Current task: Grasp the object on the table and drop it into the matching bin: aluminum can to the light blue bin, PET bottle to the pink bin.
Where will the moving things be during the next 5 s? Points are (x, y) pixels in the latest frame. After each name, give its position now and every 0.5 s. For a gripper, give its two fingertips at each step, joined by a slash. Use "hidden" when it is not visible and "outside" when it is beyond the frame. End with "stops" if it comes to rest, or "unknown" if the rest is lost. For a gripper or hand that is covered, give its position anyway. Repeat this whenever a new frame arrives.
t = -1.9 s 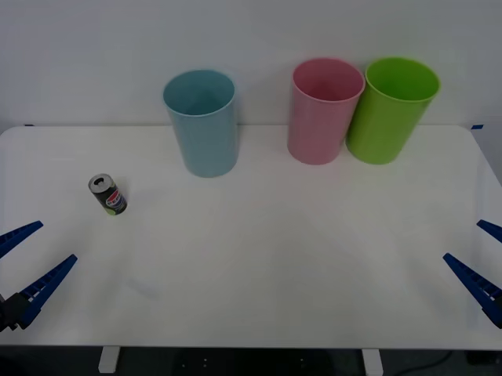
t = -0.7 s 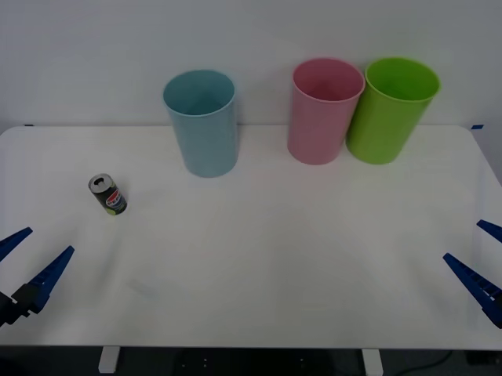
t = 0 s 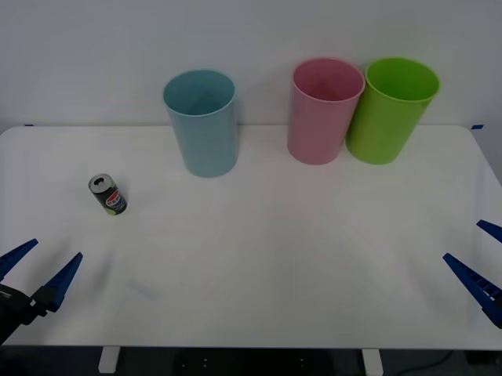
black Pepsi aluminum can: (108, 194) (108, 194) (108, 194) (108, 194) (108, 194) (108, 194) (108, 194) (108, 194) (105, 193) (101, 191) (96, 190)
robot's left gripper: (76, 255)/(35, 243) (82, 252)/(40, 243) (91, 241)/(51, 236) (98, 228)/(57, 227) (112, 216)/(72, 217) (121, 204)/(83, 205) (127, 194)/(89, 195) (132, 188)/(94, 189) (127, 189)/(101, 189) (115, 190)/(113, 190) (106, 187)/(103, 187)

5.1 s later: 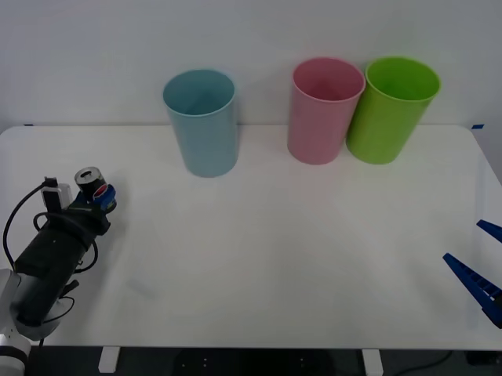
black Pepsi aluminum can: (96, 190) (91, 161) (87, 131) (106, 93) (144, 68) (160, 59) (176, 50) (184, 47) (186, 47) hidden hidden
robot's left gripper: (104, 185)/(101, 185) (94, 162)/(91, 162) (100, 123)/(97, 122) (119, 85)/(116, 84) (156, 63)/(153, 62) (178, 53)/(175, 52) (187, 43)/(185, 42) (194, 45)/(192, 44) (207, 50)/(181, 39) (213, 55)/(172, 38) (184, 66)/(145, 52)

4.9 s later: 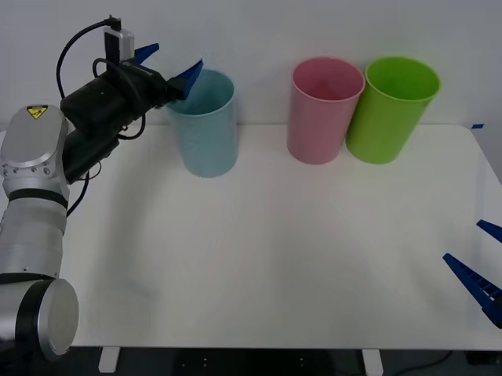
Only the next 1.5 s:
robot's left gripper: (196, 62)/(156, 47) (140, 82)/(102, 68) (84, 119)/(45, 100) (50, 164)/(9, 142)

